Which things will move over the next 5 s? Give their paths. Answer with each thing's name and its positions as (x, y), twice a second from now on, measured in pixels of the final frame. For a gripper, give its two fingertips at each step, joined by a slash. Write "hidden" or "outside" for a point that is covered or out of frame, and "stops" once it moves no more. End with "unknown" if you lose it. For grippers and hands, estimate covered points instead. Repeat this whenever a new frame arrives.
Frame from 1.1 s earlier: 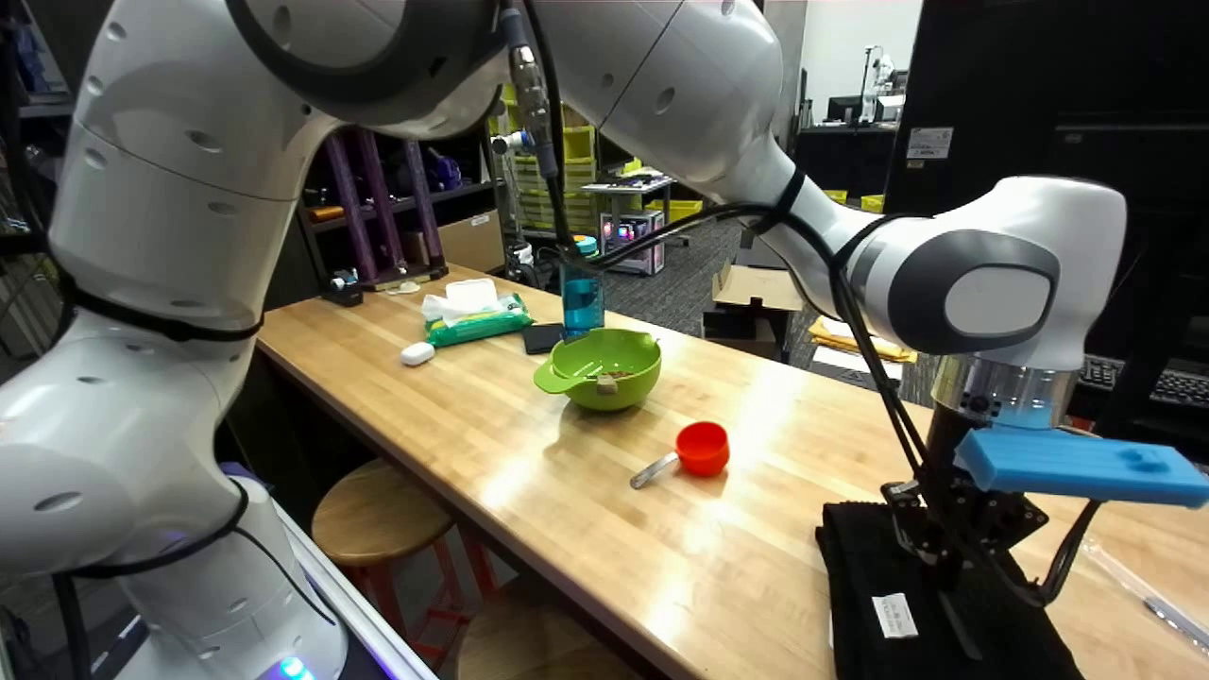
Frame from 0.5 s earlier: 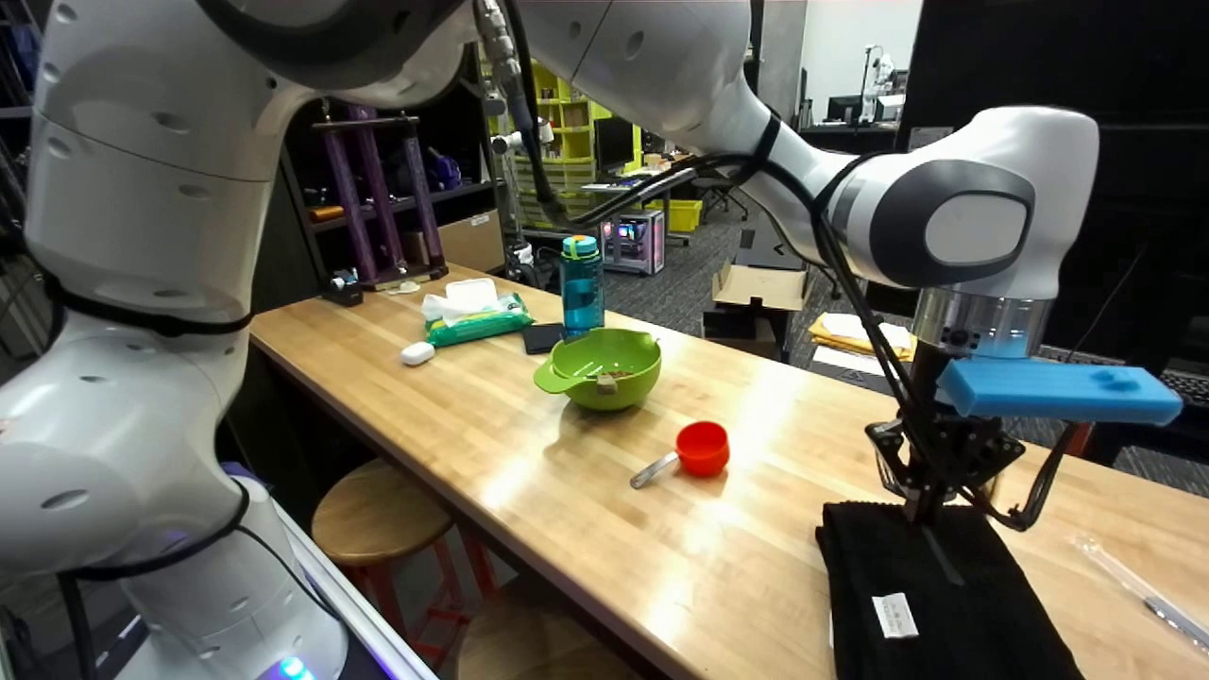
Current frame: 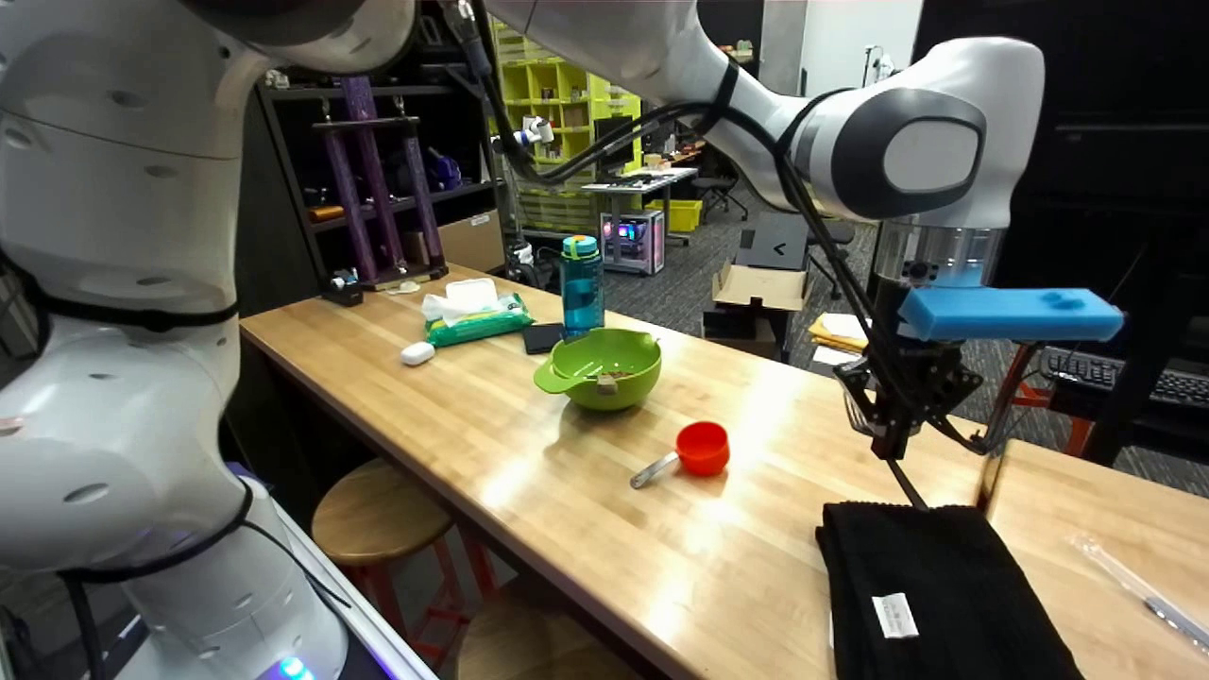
black plastic fork: (890, 459) (815, 406) (725, 373) (673, 362) (639, 353) (615, 355) (604, 361) (623, 361) (631, 362) (628, 367) (614, 376)
gripper: (893, 458)/(885, 458) (823, 405)/(816, 405) (728, 374)/(722, 374) (675, 363)/(670, 363) (642, 351)/(637, 352) (619, 355)/(614, 356) (609, 360)/(604, 362) (629, 361)/(624, 363) (641, 363)/(637, 365) (637, 367)/(633, 370) (643, 363)/(626, 375)

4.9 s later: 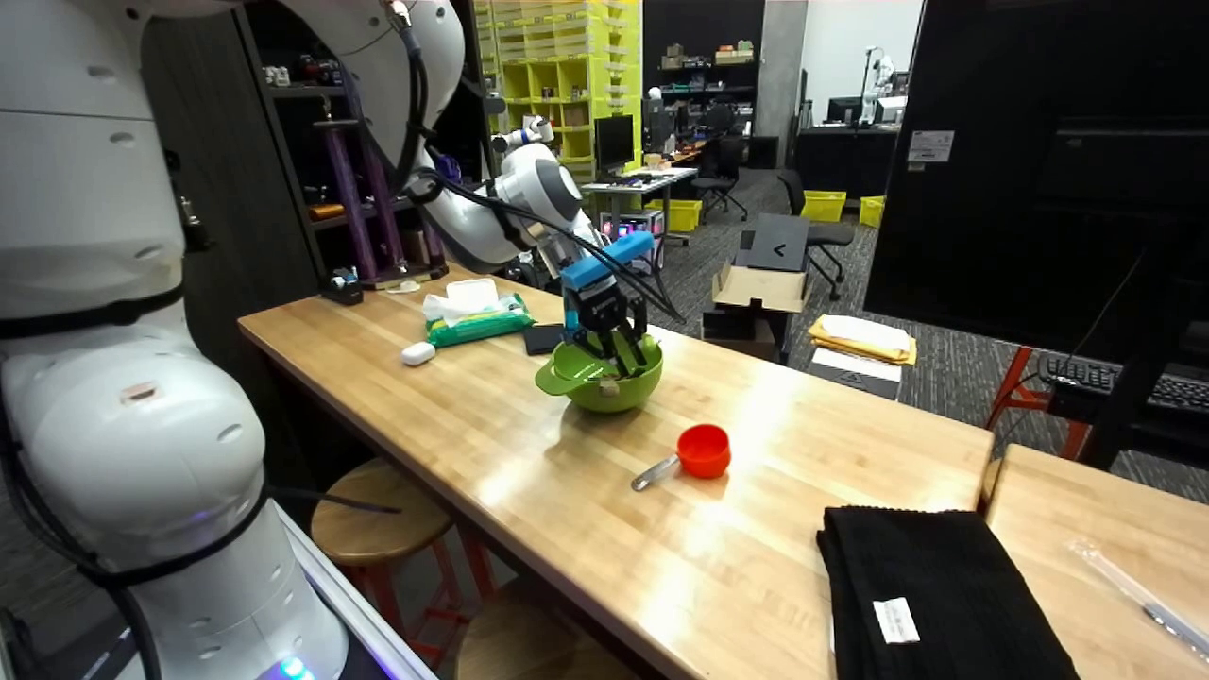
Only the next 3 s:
gripper: (642, 365)/(628, 374) (650, 351)/(613, 374) (649, 327)/(601, 352) (638, 310)/(583, 332) (614, 310)/(554, 327) (588, 312)/(527, 321) (570, 317)/(513, 321)

